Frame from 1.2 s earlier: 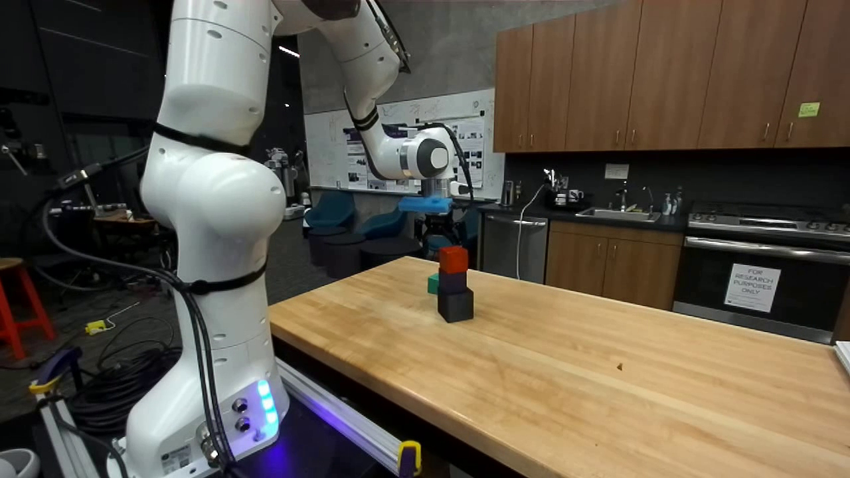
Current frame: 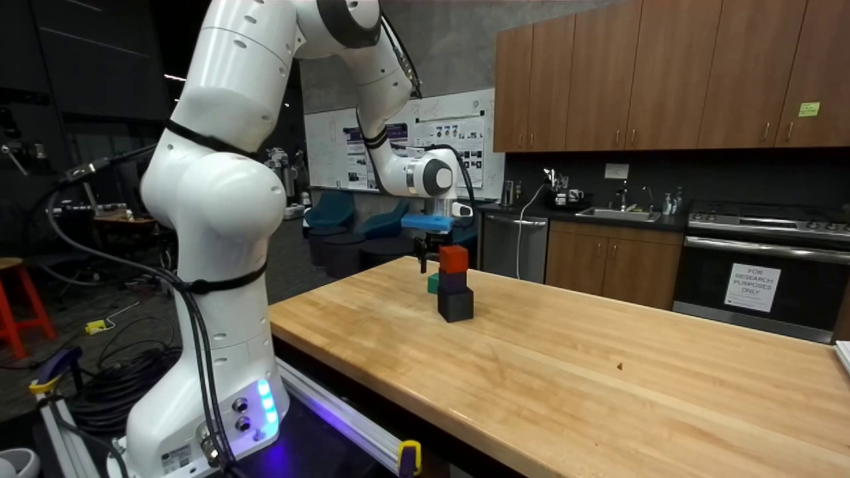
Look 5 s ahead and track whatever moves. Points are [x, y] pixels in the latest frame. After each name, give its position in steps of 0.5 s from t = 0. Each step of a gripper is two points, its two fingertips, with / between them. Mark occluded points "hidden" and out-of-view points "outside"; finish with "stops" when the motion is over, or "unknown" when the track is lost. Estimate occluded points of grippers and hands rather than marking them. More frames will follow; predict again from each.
green block: [437, 284] [437, 284] [438, 284] [441, 273] [446, 254] [452, 235] [461, 214] [462, 204] [459, 205] [454, 212] [446, 219]
gripper: [451, 278]/[424, 273] [452, 281]/[425, 276] [450, 284]/[428, 280] [448, 282]/[434, 279] [455, 263]/[440, 261] [461, 237]/[446, 236] [468, 214]/[454, 215] [468, 202]/[455, 203] [463, 204]/[452, 206] [457, 213]/[447, 213] [448, 220]/[439, 218]

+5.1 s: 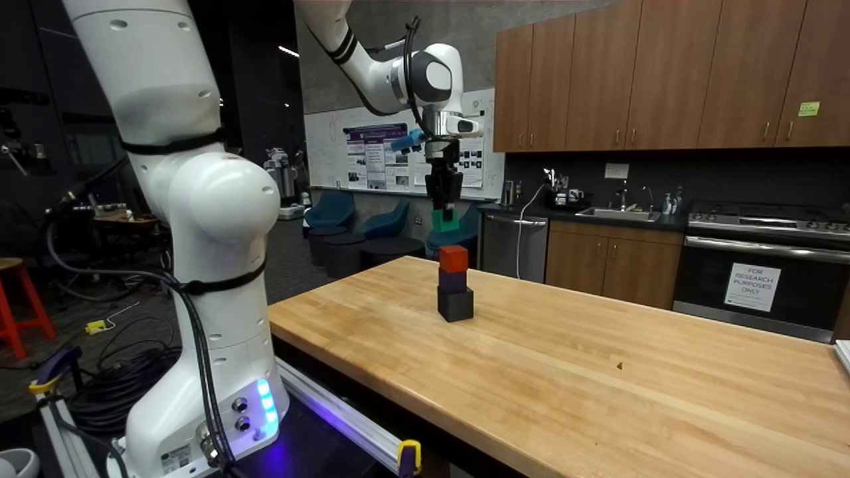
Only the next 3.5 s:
green block: [445, 220] [444, 229] [446, 232] [448, 237] stops
gripper: [447, 221]/[439, 220] [445, 231]/[436, 228] [447, 234]/[439, 231] [449, 238]/[441, 235] [451, 241]/[443, 237] [452, 240]/[444, 237] [455, 239]/[444, 234] [458, 229]/[443, 222]

